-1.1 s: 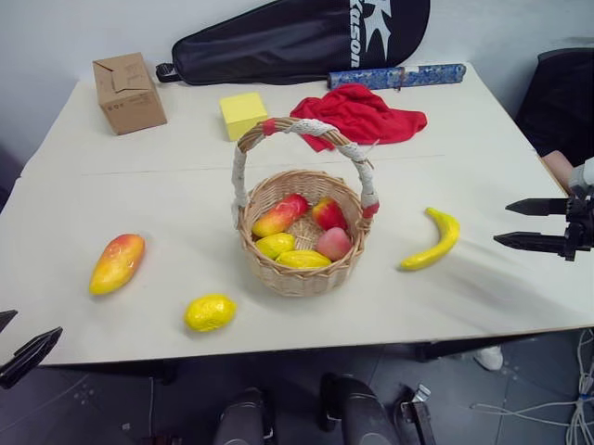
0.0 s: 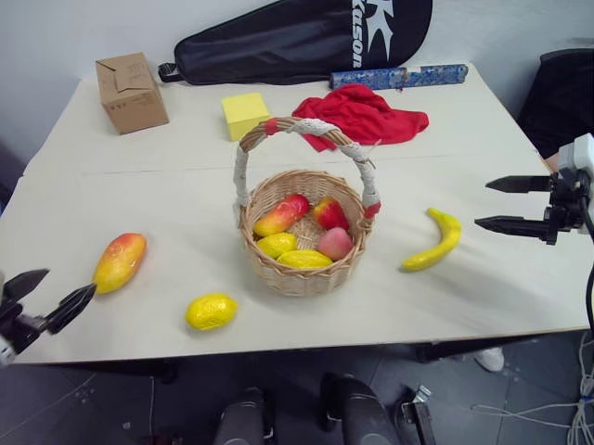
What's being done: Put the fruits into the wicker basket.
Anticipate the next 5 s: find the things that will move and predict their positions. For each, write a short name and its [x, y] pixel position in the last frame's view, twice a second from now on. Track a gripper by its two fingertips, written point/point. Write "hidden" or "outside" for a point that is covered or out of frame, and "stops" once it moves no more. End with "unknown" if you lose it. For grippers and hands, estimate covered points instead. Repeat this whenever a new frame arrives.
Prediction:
red-yellow mango: [118, 264] [118, 263] [121, 258] [168, 247] [287, 214] [312, 227] [317, 227] [315, 227] [319, 227] [314, 227] [312, 227]
yellow lemon: [211, 312] [211, 312] [214, 310] [216, 308] [221, 305] [219, 306] [223, 304] [224, 301] [248, 266] [295, 204] [277, 213]
yellow banana: [440, 243] [441, 243] [444, 244] [446, 245] [451, 246] [449, 245] [454, 246] [451, 245] [455, 247] [450, 245] [448, 244]
wicker basket: [303, 222] [305, 222] [309, 222] [312, 221] [318, 220] [315, 219] [319, 219] [318, 219] [322, 219] [316, 219] [314, 219]
left gripper: [49, 270]/[97, 285] [94, 236]/[135, 244] [117, 247]/[152, 260] [169, 233]/[195, 262] [280, 190]/[293, 232] [275, 203]/[282, 247] [228, 276]/[226, 323] [241, 281]/[242, 318] [261, 246]/[265, 281] [302, 184]/[311, 220] [273, 200]/[269, 258]
right gripper: [485, 185]/[474, 222] [407, 173]/[426, 247] [396, 149]/[412, 228] [403, 157]/[409, 227] [417, 166]/[415, 231] [423, 173]/[417, 238] [420, 184]/[418, 248] [421, 184]/[420, 249] [427, 185]/[424, 248] [438, 197]/[428, 253] [453, 226]/[438, 270]

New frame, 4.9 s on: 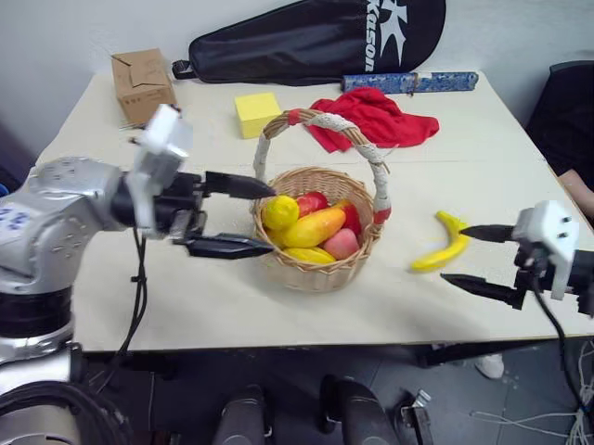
red-yellow mango: [314, 227] [308, 228] [308, 228] [304, 228] [307, 228] [308, 228] [308, 228] [312, 228] [313, 222] [314, 215] [373, 206]
yellow lemon: [279, 213] [274, 213] [274, 213] [269, 214] [273, 213] [274, 213] [274, 213] [278, 216] [280, 202] [283, 185] [361, 175]
yellow banana: [450, 245] [444, 242] [443, 241] [440, 240] [449, 260] [407, 268] [323, 229] [327, 245] [319, 235] [311, 223] [358, 209]
wicker basket: [316, 219] [310, 219] [310, 219] [306, 220] [309, 219] [310, 219] [310, 219] [313, 219] [316, 211] [320, 201] [382, 195]
left gripper: [276, 193]/[274, 248] [267, 212]/[260, 274] [263, 204]/[261, 267] [268, 194]/[267, 258] [275, 201]/[269, 267] [264, 188]/[254, 251] [260, 172]/[252, 236] [253, 178]/[250, 241] [257, 173]/[254, 237] [263, 167]/[260, 232] [270, 164]/[266, 226]
right gripper: [459, 231]/[440, 275] [438, 218]/[433, 260] [426, 220]/[429, 260] [420, 230]/[429, 267] [433, 260]/[434, 279] [397, 267]/[389, 297] [316, 223]/[305, 254] [315, 222]/[324, 268] [348, 210]/[353, 241] [359, 203]/[358, 212] [416, 201]/[412, 206]

